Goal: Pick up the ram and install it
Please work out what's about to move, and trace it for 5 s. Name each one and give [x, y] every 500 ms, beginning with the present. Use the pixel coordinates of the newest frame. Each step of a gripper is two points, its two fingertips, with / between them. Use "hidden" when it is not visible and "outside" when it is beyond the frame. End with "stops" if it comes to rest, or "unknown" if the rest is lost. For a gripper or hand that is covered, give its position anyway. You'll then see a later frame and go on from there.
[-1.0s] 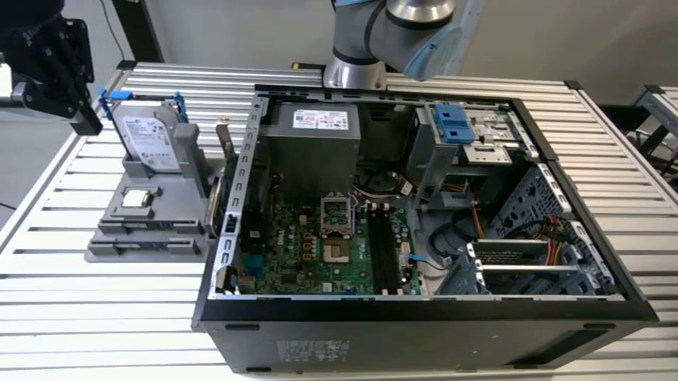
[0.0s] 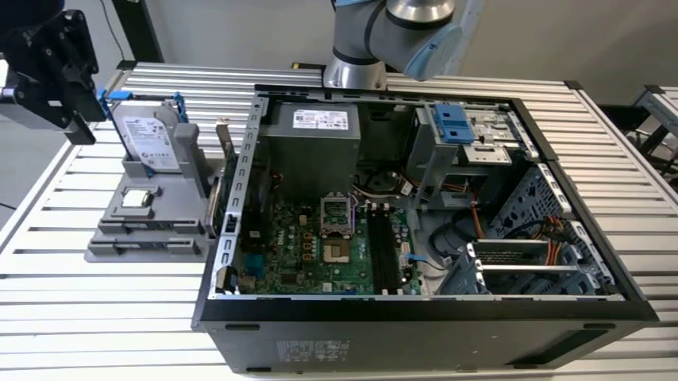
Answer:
gripper: [98, 94]/[69, 151] [98, 94]/[69, 151] [98, 94]/[69, 151] [99, 98]/[71, 155] [100, 102]/[71, 159] [99, 104]/[71, 161] [99, 108]/[71, 164] [101, 113]/[73, 169] [104, 118]/[77, 175] [105, 124]/[79, 181] [107, 130]/[81, 187]

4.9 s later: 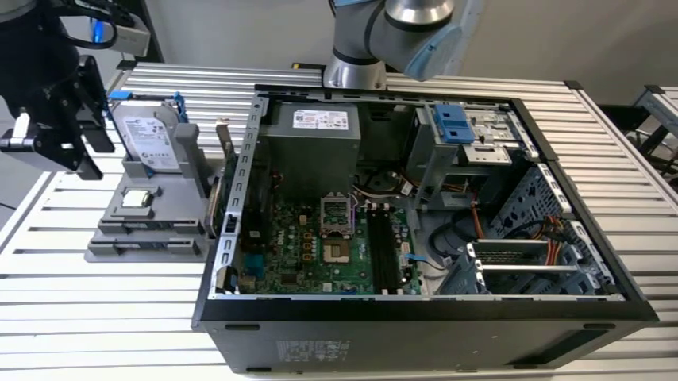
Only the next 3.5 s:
gripper: [106, 129]/[80, 186] [108, 135]/[82, 192] [110, 140]/[85, 197] [112, 145]/[87, 202] [113, 149]/[89, 206] [116, 154]/[93, 211] [118, 159]/[95, 215] [120, 162]/[98, 218]

